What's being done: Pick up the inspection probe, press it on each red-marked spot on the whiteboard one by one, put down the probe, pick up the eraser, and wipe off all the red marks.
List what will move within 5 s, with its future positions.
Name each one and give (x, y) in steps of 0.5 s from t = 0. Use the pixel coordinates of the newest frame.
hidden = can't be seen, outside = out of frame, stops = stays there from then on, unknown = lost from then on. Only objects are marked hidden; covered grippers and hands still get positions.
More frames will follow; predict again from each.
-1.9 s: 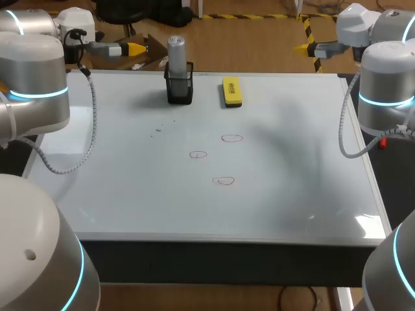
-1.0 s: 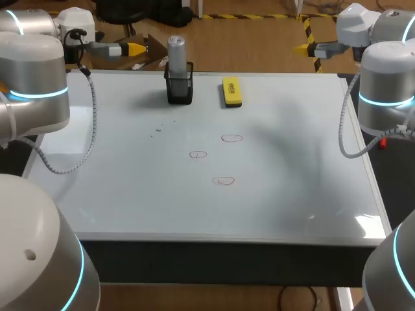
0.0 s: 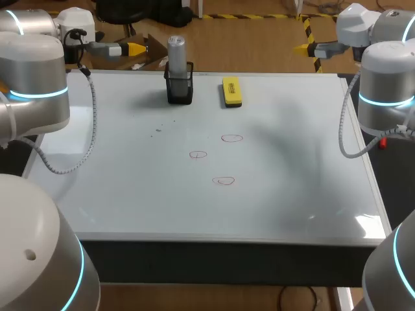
silver cylindrical inspection probe: (178, 68) (178, 68) (178, 68) (178, 68) (178, 68) (178, 68) (178, 68) (178, 67) (177, 58) (176, 45) (170, 33)
robot's left gripper: (122, 40) (122, 40) (139, 43) (156, 46) (170, 49) (181, 52) (186, 54) (186, 54) (185, 47) (184, 33) (182, 21)

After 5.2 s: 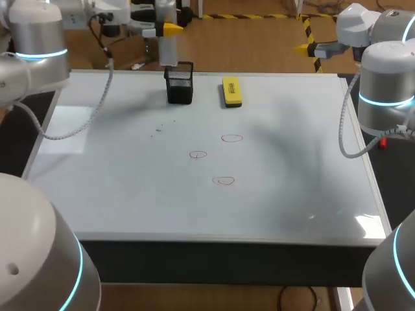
silver cylindrical inspection probe: (167, 29) (136, 38) (112, 54) (110, 60) stops
robot's left gripper: (176, 19) (145, 26) (120, 40) (117, 46) stops
robot's right gripper: (314, 35) (314, 35) (314, 35) (314, 35) (314, 35) (297, 32) (265, 30) (250, 44) (247, 56) (244, 62) (243, 63)

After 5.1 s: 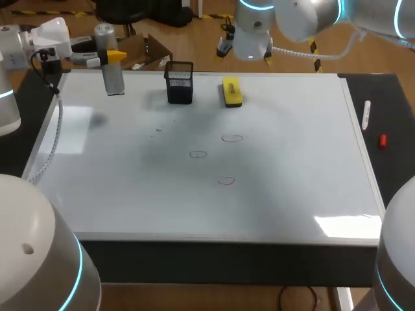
yellow whiteboard eraser: (232, 92) (232, 92) (232, 92) (232, 92) (232, 92) (229, 94) (241, 90) (258, 86) (277, 87) (299, 94) (309, 97)
robot's right gripper: (243, 64) (240, 81) (232, 84) (227, 87) (227, 89) (228, 91) (233, 87) (254, 81) (280, 83) (301, 93) (311, 95)

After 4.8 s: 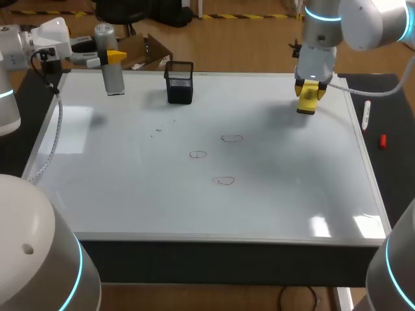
silver cylindrical inspection probe: (110, 60) (122, 64) (135, 69) (151, 77) (178, 100) (191, 113) (192, 122) (191, 124) (191, 125) (172, 112) (149, 95)
robot's left gripper: (117, 46) (117, 46) (123, 45) (160, 65) (187, 89) (201, 103) (201, 112) (200, 115) (200, 116) (196, 104) (168, 86)

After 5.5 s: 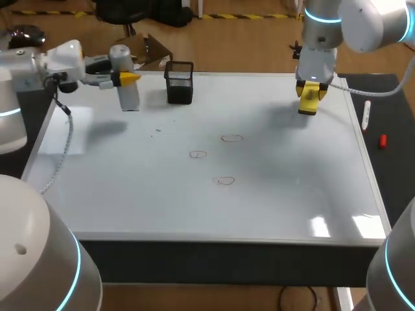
silver cylindrical inspection probe: (125, 78) (115, 77) (111, 77) stops
yellow whiteboard eraser: (310, 98) (310, 98) (301, 100) (287, 103) (257, 109) (217, 121) (192, 137) (189, 146) (188, 153) (192, 154) (199, 153)
robot's left gripper: (132, 66) (118, 65) stops
robot's right gripper: (311, 95) (311, 95) (311, 95) (295, 99) (256, 104) (216, 115) (190, 131) (184, 143) (184, 149) (188, 150) (197, 149)

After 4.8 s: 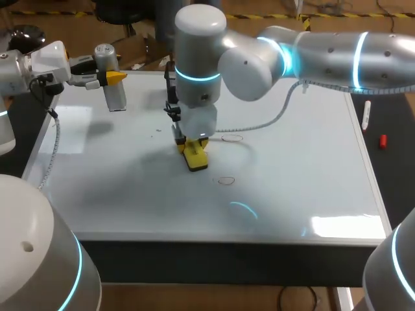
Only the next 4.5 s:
yellow whiteboard eraser: (195, 154) (206, 152) (208, 149) (199, 147) (194, 148) (195, 151) (196, 153) (203, 146) (209, 140) (215, 135)
robot's right gripper: (193, 149) (205, 147) (212, 146) (194, 138) (181, 144) (183, 150) (195, 149) (205, 149) (203, 142) (218, 126)

